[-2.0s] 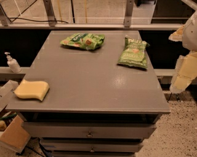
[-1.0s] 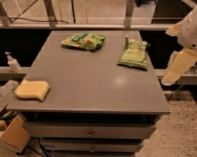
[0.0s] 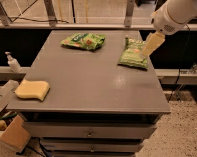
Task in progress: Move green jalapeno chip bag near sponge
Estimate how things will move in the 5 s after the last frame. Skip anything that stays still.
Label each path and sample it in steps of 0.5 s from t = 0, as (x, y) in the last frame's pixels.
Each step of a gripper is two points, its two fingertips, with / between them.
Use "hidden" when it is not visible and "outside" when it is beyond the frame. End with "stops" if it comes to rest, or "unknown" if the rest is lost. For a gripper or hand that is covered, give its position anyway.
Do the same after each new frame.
green jalapeno chip bag: (134, 53) (134, 53) (134, 53) (134, 53) (132, 51) (133, 50) (137, 50) (137, 49) (134, 52) (128, 55) (119, 59)
robot gripper: (142, 57)/(152, 15) (140, 54)/(150, 19) (140, 55)/(151, 27) (138, 56)/(146, 35) (135, 57)/(141, 45) (138, 54)/(140, 50) (145, 48)/(145, 46) (144, 46)/(144, 44) (141, 48)/(141, 46) (136, 51)/(136, 49) (128, 55)/(127, 52)

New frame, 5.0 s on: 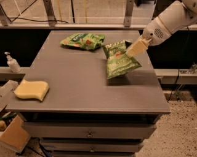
green jalapeno chip bag: (119, 59) (111, 65) (100, 71) (87, 76) (74, 82) (64, 80) (57, 79) (56, 79) (58, 80) (61, 82) (61, 82)
robot gripper: (128, 55)/(127, 52) (120, 60)/(119, 57) (108, 65)/(107, 62) (95, 71)/(94, 67) (81, 76)/(81, 72) (70, 74)/(70, 70) (62, 73)/(62, 69) (62, 73)/(63, 66) (66, 75)/(68, 58) (69, 77)/(74, 50) (82, 75)/(85, 44)

